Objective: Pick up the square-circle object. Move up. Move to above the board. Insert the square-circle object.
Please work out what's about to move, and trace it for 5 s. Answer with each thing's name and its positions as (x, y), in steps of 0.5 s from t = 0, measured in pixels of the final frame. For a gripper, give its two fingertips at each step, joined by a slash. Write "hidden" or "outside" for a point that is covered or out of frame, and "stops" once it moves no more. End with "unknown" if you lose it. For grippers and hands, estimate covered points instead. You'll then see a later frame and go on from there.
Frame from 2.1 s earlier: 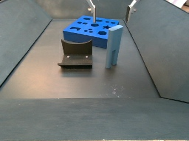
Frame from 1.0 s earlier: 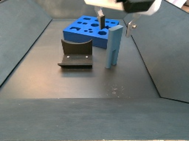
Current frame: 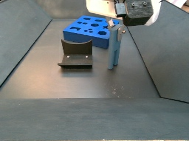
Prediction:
light blue two-pronged square-circle peg: (115, 47) (116, 47) (118, 41) (118, 29) (116, 18) (117, 8) hidden hidden hidden hidden hidden
gripper: (111, 37)/(120, 40) (112, 38)/(122, 41) (113, 34)/(124, 38) (113, 18)/(125, 21) outside outside outside outside outside outside outside

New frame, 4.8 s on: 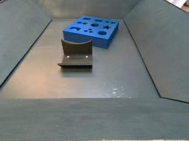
light blue two-pronged square-circle peg: hidden hidden (108, 2) (108, 4) (108, 5) (109, 6) (110, 6) (110, 6) (111, 7) (111, 9) (110, 9)

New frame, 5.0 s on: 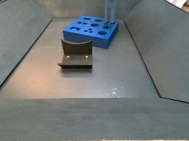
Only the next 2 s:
light blue two-pronged square-circle peg: (110, 9) (111, 9) (112, 11) (112, 15) (112, 17)
gripper: outside outside outside/(112, 1) (114, 5)/(113, 7) (114, 8)/(112, 10)

